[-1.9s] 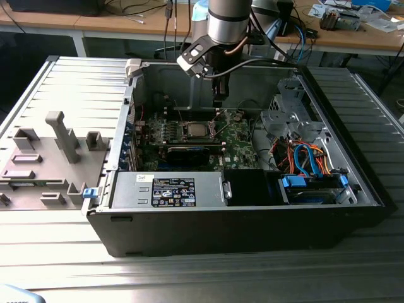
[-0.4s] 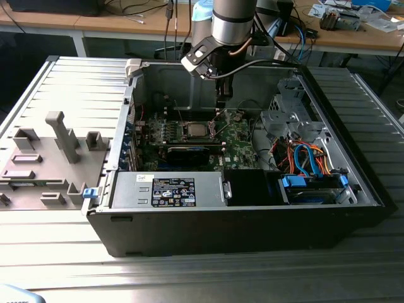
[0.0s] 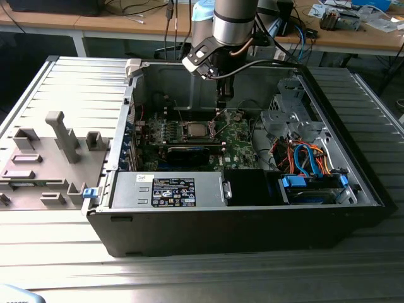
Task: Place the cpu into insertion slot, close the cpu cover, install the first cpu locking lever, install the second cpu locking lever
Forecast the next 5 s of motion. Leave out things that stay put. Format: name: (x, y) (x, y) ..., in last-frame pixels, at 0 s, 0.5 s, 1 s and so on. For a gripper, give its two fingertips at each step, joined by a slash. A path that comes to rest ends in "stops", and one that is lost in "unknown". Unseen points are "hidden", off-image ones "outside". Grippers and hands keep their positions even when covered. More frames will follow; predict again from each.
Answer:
gripper: (221, 108)/(221, 107) (222, 108)/(222, 108) (222, 108)/(222, 108) (224, 108)/(224, 107) (225, 108)/(225, 108) (225, 109)/(225, 108) (228, 109)/(228, 109) (229, 109)/(229, 109) (229, 110)/(229, 109) stops

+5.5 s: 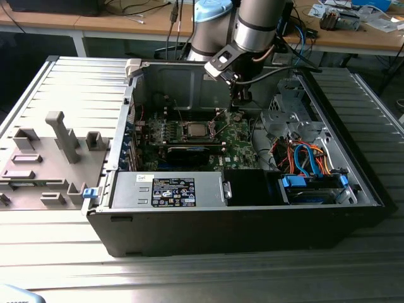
gripper: (233, 111)/(233, 111) (234, 111)/(234, 111) (234, 112)/(234, 112) (235, 112)/(235, 112) (236, 113)/(236, 113) (237, 113)/(237, 113) (237, 115)/(237, 114) (231, 115)/(231, 114) (227, 114)/(227, 114) (225, 114)/(225, 114) (223, 114)/(223, 114)

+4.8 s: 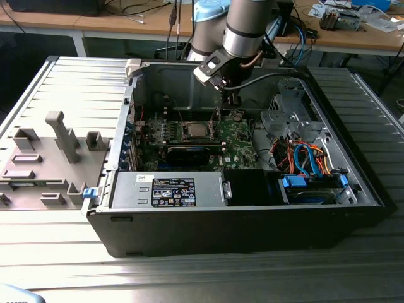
metal CPU cover: (215, 121) (212, 121) (210, 121) (209, 121) (208, 121) (207, 121) (206, 121) (205, 122) stops
gripper: (224, 114)/(224, 114) (220, 114)/(220, 114) (217, 114)/(217, 114) (215, 115)/(215, 115) (213, 115)/(213, 115) (212, 115)/(212, 115) (211, 116)/(211, 116) (210, 117)/(210, 116) (208, 117)/(208, 117) stops

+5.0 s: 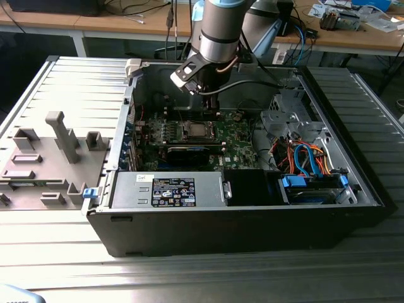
gripper: (206, 118)/(206, 118) (205, 119)/(204, 118) (203, 119)/(203, 119) (202, 120)/(202, 119) (201, 120)/(201, 120) (200, 121)/(200, 121) (200, 122)/(200, 122) (199, 122)/(199, 122) stops

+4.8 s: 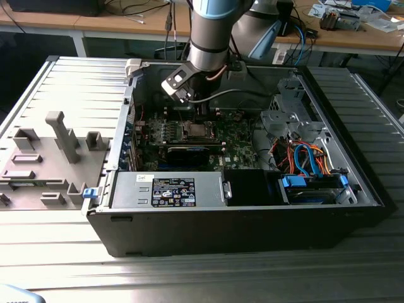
gripper: (198, 124)/(198, 123) (195, 125)/(195, 124) (191, 127)/(191, 127) (190, 127)/(190, 127) (192, 127)/(192, 127) (193, 126)/(193, 126) stops

